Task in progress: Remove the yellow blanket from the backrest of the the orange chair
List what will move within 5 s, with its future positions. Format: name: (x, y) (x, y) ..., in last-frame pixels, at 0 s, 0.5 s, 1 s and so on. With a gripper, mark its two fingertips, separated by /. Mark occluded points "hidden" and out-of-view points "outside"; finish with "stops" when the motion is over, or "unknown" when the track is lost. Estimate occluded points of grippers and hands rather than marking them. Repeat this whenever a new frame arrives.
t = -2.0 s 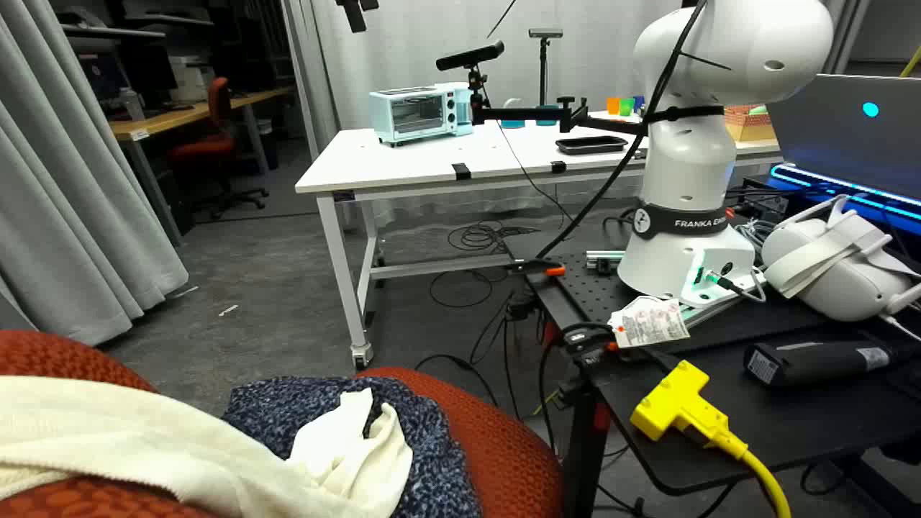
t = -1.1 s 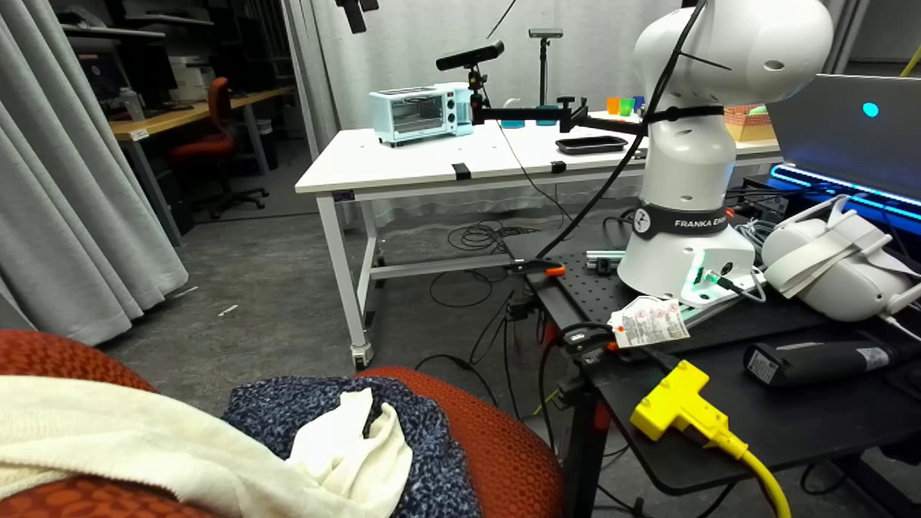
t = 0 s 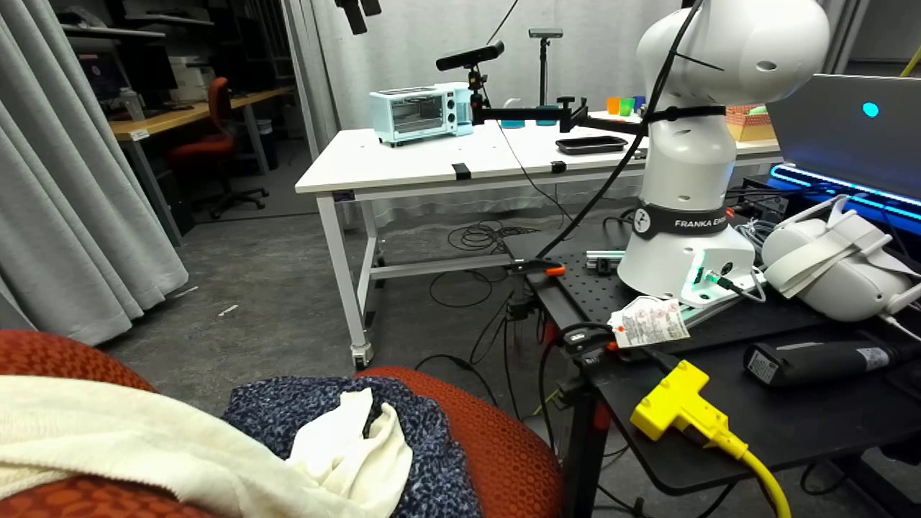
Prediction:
black robot gripper: (360, 33)/(374, 13) (358, 32)/(375, 14) (350, 32)/(371, 14) (342, 33)/(366, 14) (332, 39)/(361, 16) (329, 43)/(358, 16) outside outside outside (220, 76)/(260, 55) (208, 118)/(254, 99)

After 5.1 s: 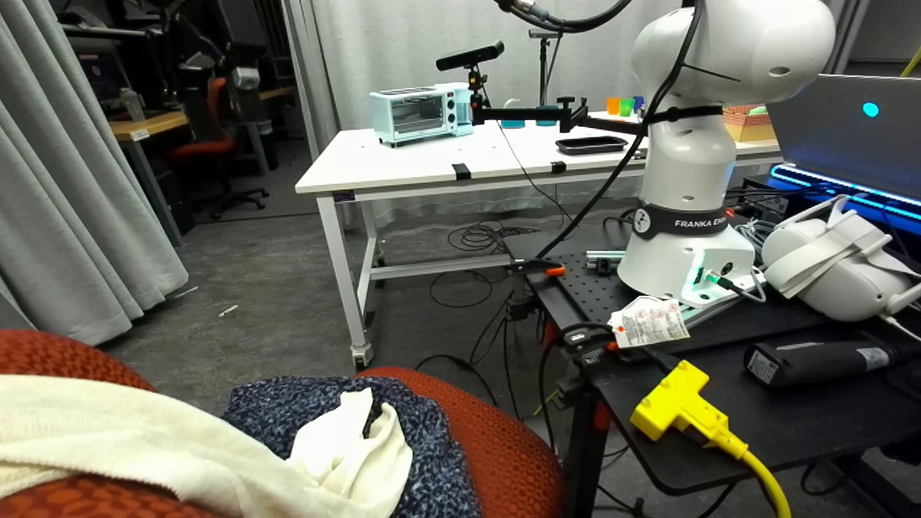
pale yellow blanket: (194, 453) (194, 453) (194, 453) (194, 453) (194, 453) (194, 453) (194, 453) (193, 450) (179, 432) (143, 410) (90, 394)
orange patterned chair: (273, 453) (273, 453) (273, 453) (273, 453) (273, 453) (273, 453) (273, 453) (271, 448) (265, 437) (259, 428) (254, 421)
black robot gripper: (203, 135)/(252, 117) (192, 153)/(241, 135) (120, 204)/(177, 200) (44, 258)/(108, 268) (6, 332)/(54, 350) (0, 423)/(12, 447) (0, 446)/(5, 463) (0, 427)/(1, 433) outside outside outside

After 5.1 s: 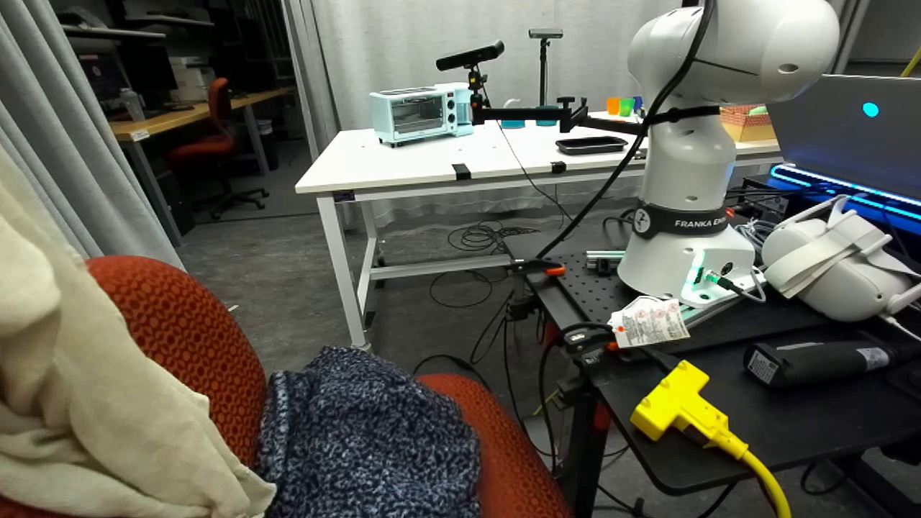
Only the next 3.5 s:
pale yellow blanket: (83, 391) (124, 336) (161, 282) (183, 239) (225, 250) (215, 248) (261, 324) (346, 442)

